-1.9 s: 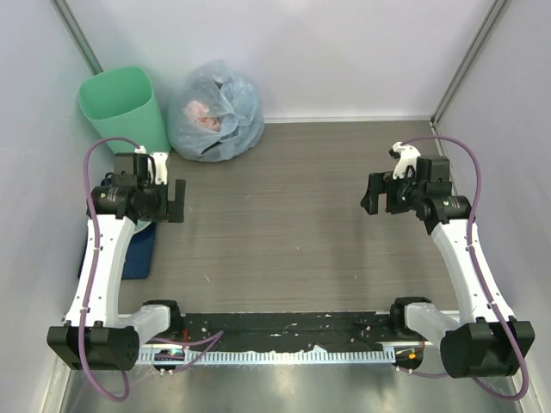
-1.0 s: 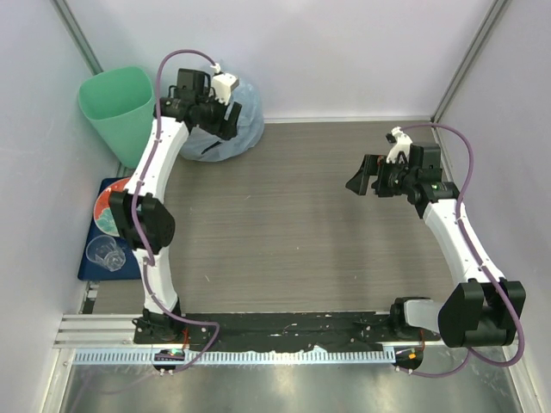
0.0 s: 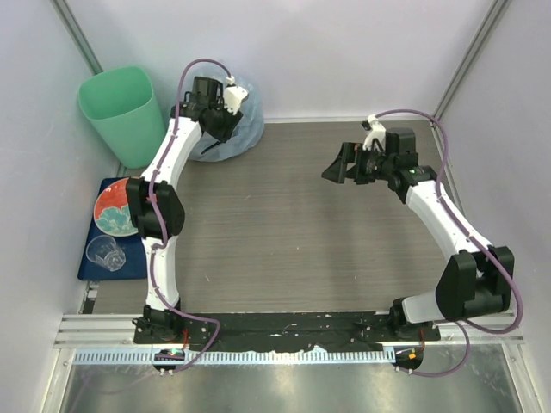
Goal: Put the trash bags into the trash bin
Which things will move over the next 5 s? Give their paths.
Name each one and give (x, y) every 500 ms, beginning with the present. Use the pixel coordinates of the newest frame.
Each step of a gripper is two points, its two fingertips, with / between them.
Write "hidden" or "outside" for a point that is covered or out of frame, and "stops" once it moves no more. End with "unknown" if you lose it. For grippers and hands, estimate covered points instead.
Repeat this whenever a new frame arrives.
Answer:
pink plastic bag: hidden hidden (205, 120) (206, 120) (204, 120) (203, 117) (204, 103) (212, 82) (265, 115) (296, 163) (285, 169)
robot's left gripper: (222, 130)/(231, 137) (224, 135)/(224, 135) (198, 116)/(198, 116) (202, 123)/(202, 123) (192, 126)/(192, 126) (193, 129)/(193, 129) (190, 131)/(190, 131) (192, 131)/(193, 131) (173, 129)/(197, 140) (239, 197)/(254, 225) (265, 198)/(282, 217)
robot's right gripper: (323, 175)/(343, 175) (295, 150)/(315, 146) (253, 139)/(268, 123) (212, 125)/(217, 116) (204, 144)/(209, 130) (209, 133)/(209, 133) (209, 106)/(209, 106) (228, 78)/(228, 78) (296, 80)/(296, 80) (309, 150)/(309, 150) (292, 163)/(292, 163)

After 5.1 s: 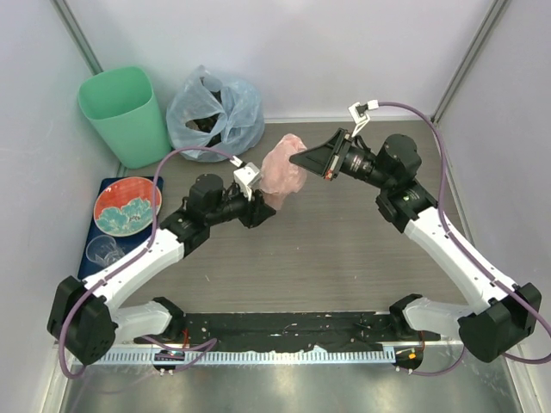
pink plastic bag: (282, 170) (291, 179) (295, 200) (296, 206) (293, 208) (292, 207) (290, 202) (292, 198) (287, 209) (272, 217) (256, 211)
robot's left gripper: (270, 204)/(275, 210) (259, 218)/(259, 218) (254, 227)/(254, 227) (254, 227)/(254, 227) (257, 238)/(257, 238) (259, 238)/(259, 238) (245, 244)/(245, 244) (236, 219)/(249, 232) (252, 192)/(270, 210) (273, 183)/(273, 183) (266, 188)/(266, 188)
robot's right gripper: (292, 158)/(292, 158) (331, 157)/(331, 157) (338, 196)/(338, 196) (339, 199)/(344, 201) (324, 191)/(342, 188) (283, 201)/(301, 191) (320, 169)/(320, 169) (314, 171)/(314, 171) (305, 187)/(305, 187) (313, 200)/(322, 183) (287, 220)/(300, 203)

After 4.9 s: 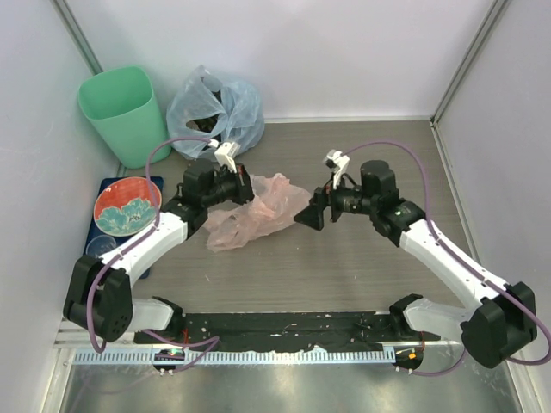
pink plastic bag: (257, 212) (249, 210) (243, 210) (241, 212) (253, 219) (277, 204) (300, 215) (296, 218) (292, 216) (299, 211) (304, 202)
robot's left gripper: (266, 188)/(266, 188) (258, 182)/(258, 182) (259, 184)/(259, 184) (255, 182)/(255, 182) (250, 185)/(250, 185) (277, 164)/(284, 165) (227, 208)/(244, 208) (251, 228)/(265, 231) (258, 231)/(270, 232) (258, 239)/(270, 239) (270, 238)/(279, 237)
robot's right gripper: (295, 218)/(308, 202) (275, 225)/(288, 210) (253, 219)/(263, 208) (251, 203)/(251, 203) (298, 206)/(298, 206) (305, 201)/(305, 201) (316, 197)/(316, 197) (313, 206)/(313, 206) (312, 190)/(312, 190) (317, 183)/(317, 183) (320, 175)/(320, 175)

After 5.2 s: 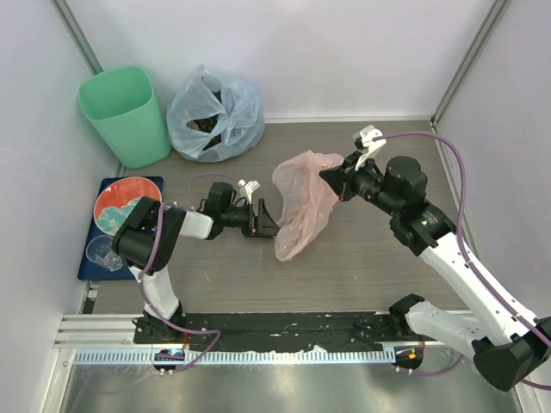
pink plastic bag: (306, 199) (304, 180) (298, 154) (316, 124) (321, 128) (325, 133) (336, 152) (350, 156) (370, 157) stops
robot's left gripper: (272, 235)/(282, 233) (272, 223)/(273, 223) (268, 139)/(268, 139) (265, 110)/(265, 110) (274, 170)/(274, 170) (266, 109)/(266, 109) (288, 175)/(288, 175) (310, 141)/(314, 145) (207, 114)/(227, 126) (114, 111)/(141, 127) (114, 118)/(136, 137)
robot's right gripper: (322, 172)/(322, 172) (330, 169)/(330, 169) (342, 162)/(342, 162) (353, 128)/(353, 128) (341, 182)/(341, 182) (365, 127)/(366, 127) (354, 192)/(354, 192) (411, 149)/(411, 149) (416, 160)/(416, 160) (409, 161)/(409, 161) (405, 162)/(405, 162)

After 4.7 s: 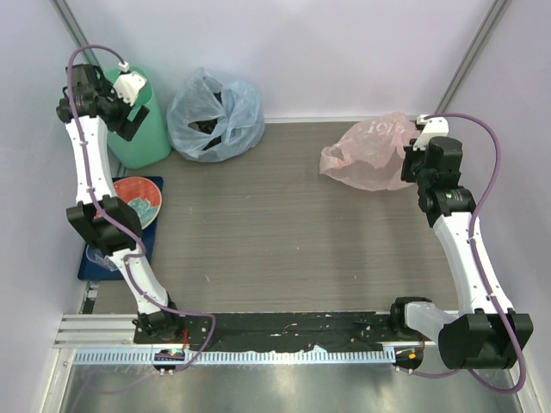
pink plastic bag: (372, 155) (370, 155) (369, 155) (368, 153) (377, 157) (386, 156) (391, 139) (395, 122) (389, 109) (371, 100) (323, 102)
green trash bin: (125, 116) (124, 118) (121, 122) (101, 88) (200, 148) (280, 198) (284, 202) (287, 206) stops
robot's left gripper: (110, 113)/(136, 131) (120, 126)/(134, 139) (135, 146)/(135, 146) (130, 122)/(131, 122) (225, 160)/(225, 160) (270, 236)/(270, 236) (277, 211)/(276, 244) (278, 172)/(292, 210) (325, 145)/(341, 183) (343, 125)/(348, 130) (289, 102)/(289, 102)
robot's right gripper: (407, 161)/(407, 161) (405, 161)/(405, 161) (402, 161)/(402, 161) (404, 155)/(404, 155) (411, 131)/(411, 131) (430, 98)/(430, 98) (447, 62)/(447, 62) (454, 20)/(454, 20) outside (433, 13)/(433, 13) (392, 51)/(392, 51)

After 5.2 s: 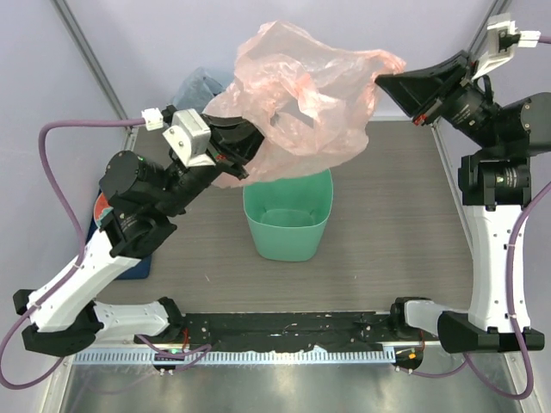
pink plastic bag: (300, 105) (319, 144) (316, 165) (301, 176) (290, 181) (291, 182) (290, 182) (287, 182) (284, 180) (288, 181) (288, 184)
robot's left gripper: (279, 113)/(279, 113) (299, 134)/(299, 134) (285, 168)/(285, 168) (251, 175)/(268, 189) (226, 168)/(247, 183) (212, 157)/(239, 173) (235, 160)/(257, 173) (233, 193)/(233, 193) (226, 167)/(226, 167) (230, 179)/(230, 179) (217, 182)/(218, 182)
robot's right gripper: (379, 76)/(379, 76) (368, 126)/(368, 126) (358, 128)/(358, 128) (321, 143)/(321, 143) (286, 157)/(286, 157) (293, 158)/(294, 158) (299, 142)/(299, 142) (328, 149)/(328, 149) (339, 144)/(339, 144) (348, 165)/(348, 165) (349, 178)/(349, 178)

